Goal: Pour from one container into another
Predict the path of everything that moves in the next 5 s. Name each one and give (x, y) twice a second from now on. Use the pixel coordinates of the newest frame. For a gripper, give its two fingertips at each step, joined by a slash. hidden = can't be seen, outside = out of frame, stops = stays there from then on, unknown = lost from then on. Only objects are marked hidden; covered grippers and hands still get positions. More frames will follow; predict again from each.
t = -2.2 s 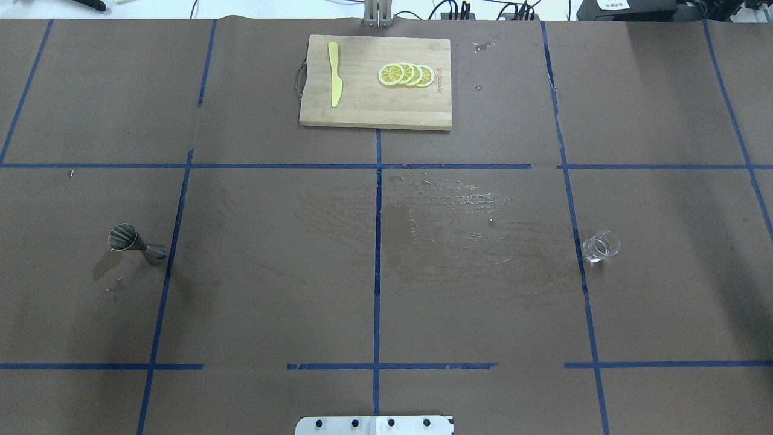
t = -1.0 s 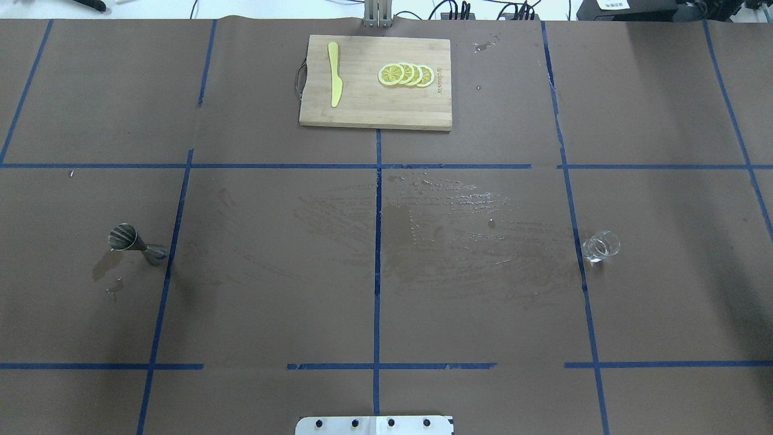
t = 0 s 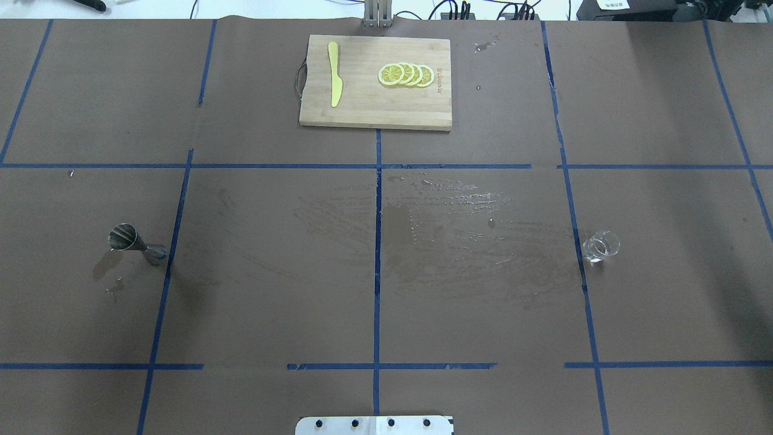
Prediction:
robot's left gripper: outside outside outside outside (51, 168)/(95, 178) (85, 205)/(133, 212) (96, 236)/(144, 236) (89, 235)/(138, 237) (94, 243)/(144, 245) (108, 246)/(156, 247) (119, 248)/(166, 249)

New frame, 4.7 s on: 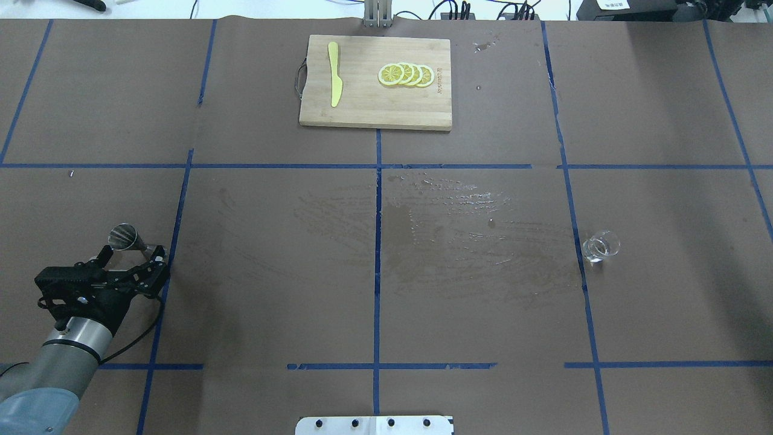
steel jigger: (138, 244) (138, 244) (138, 244) (138, 244) (138, 244) (138, 244) (138, 244) (137, 240) (136, 237) (136, 232) (138, 228)
robot's left gripper: (113, 248)/(161, 249) (119, 246)/(162, 246) (122, 245)/(161, 244) (125, 241)/(159, 240) (126, 240)/(156, 239) (131, 239)/(158, 238) (133, 239)/(158, 238) (140, 237)/(153, 237) (140, 234)/(150, 234) (142, 230)/(153, 230) (146, 226)/(156, 227)
robot's right gripper: outside outside outside outside outside outside outside outside outside outside (735, 146)/outside

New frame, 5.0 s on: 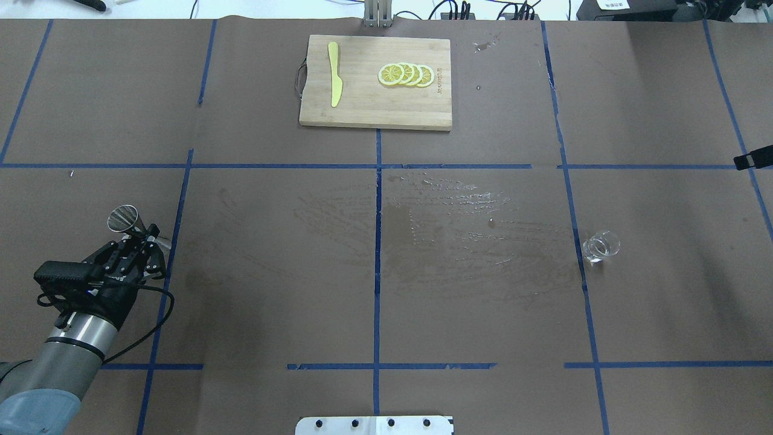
steel jigger: (138, 228) (141, 228) (143, 225) (150, 223) (157, 221) (162, 219) stops
robot's left gripper: (146, 226)/(156, 227) (150, 224)/(160, 226) (151, 222)/(161, 223) (158, 218)/(169, 220) (164, 217)/(175, 219) (170, 215)/(181, 217) stops
robot's right gripper: (734, 146)/(772, 132) (619, 182)/(657, 167) (554, 231)/(598, 214) (553, 261)/(601, 253) (573, 260)/(619, 257) (581, 258)/(626, 256) (584, 249)/(629, 248) (574, 241)/(619, 240) (574, 237)/(618, 236) (573, 231)/(617, 230) (566, 225)/(608, 225)

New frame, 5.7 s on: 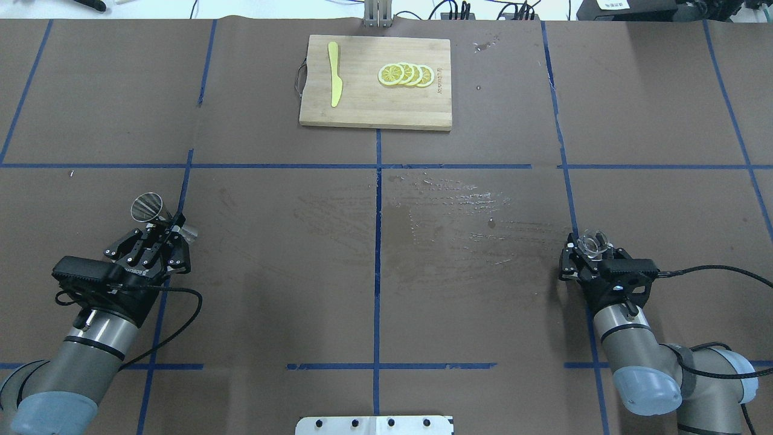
steel jigger: (163, 217) (164, 218) (176, 218) (231, 204) (287, 190) (343, 177) (366, 176) (375, 176) (382, 176) stops
small clear glass cup: (591, 247) (581, 225) (544, 178) (508, 163) (471, 147) (435, 132) (430, 131) (429, 126) (428, 122) (425, 120) (421, 120)
robot's left gripper: (171, 213)/(182, 215) (174, 212)/(184, 214) (186, 213)/(197, 215) (252, 211)/(263, 214) (305, 186)/(316, 189) (339, 175)/(350, 179) (365, 175)/(375, 179) (376, 175)/(386, 179) (383, 174)/(394, 178) (387, 172)/(398, 176) (389, 171)/(399, 175)
robot's right gripper: (568, 222)/(592, 221) (561, 199)/(586, 197) (514, 156)/(542, 151) (445, 133)/(474, 126) (416, 128)/(446, 119) (409, 121)/(440, 110) (406, 123)/(436, 109) (408, 117)/(436, 99) (401, 108)/(428, 87) stops

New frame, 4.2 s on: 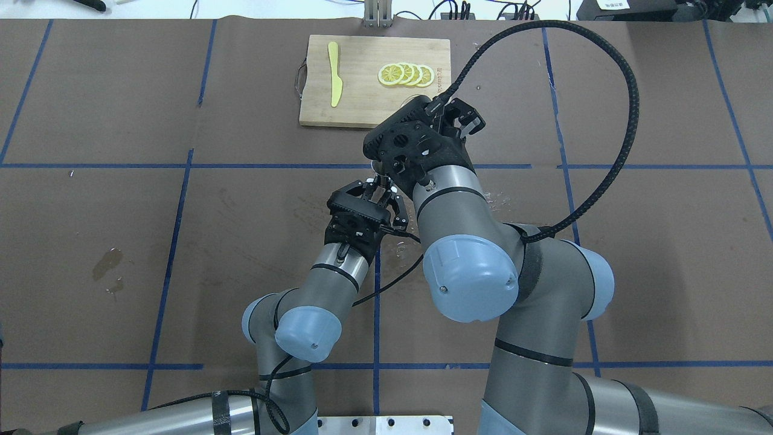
small clear glass cup: (428, 121) (423, 120) (420, 120) (417, 120) (416, 120) (416, 120) (417, 120) (419, 118) (418, 115) (415, 111) (423, 102)
robot's right gripper: (401, 108)/(427, 86) (403, 109)/(427, 86) (405, 111)/(425, 85) (409, 113)/(425, 84) (408, 113)/(421, 83) (411, 113)/(421, 83) (416, 113)/(422, 82) (418, 108)/(421, 77) (419, 105)/(421, 74) (411, 102)/(418, 71) (400, 92)/(421, 65)

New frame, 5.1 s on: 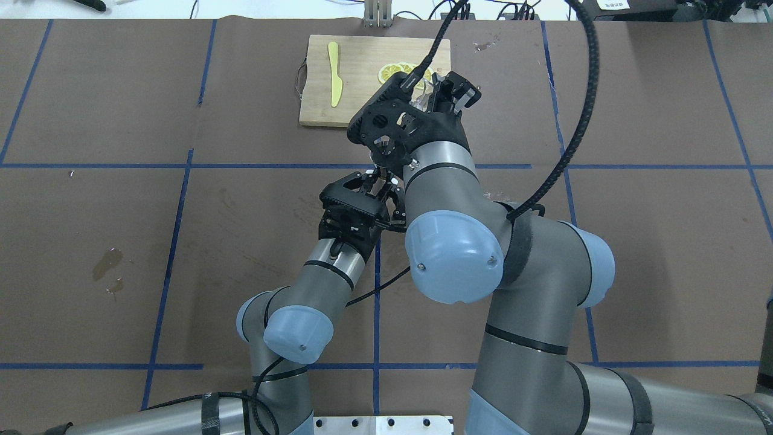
steel jigger: (383, 168) (340, 161) (292, 165) (210, 179) (108, 207) (88, 220) (113, 230) (120, 238) (125, 246) (129, 253) (129, 254)
small clear glass cup: (426, 99) hidden hidden (535, 142) (557, 157) stops
robot's left gripper: (383, 164)/(393, 168) (340, 160)/(351, 164) (267, 164)/(278, 168) (163, 190)/(173, 194) (106, 207)/(116, 210) (101, 216)/(110, 218) (125, 225)/(135, 228) (134, 235)/(143, 238) (137, 244)/(147, 247) (139, 248)/(148, 250) (140, 250)/(149, 252)
robot's right gripper: (406, 87)/(430, 62) (452, 89)/(485, 73) (493, 117)/(525, 108) (536, 140)/(566, 133) (538, 145)/(567, 138) (535, 145)/(564, 138) stops

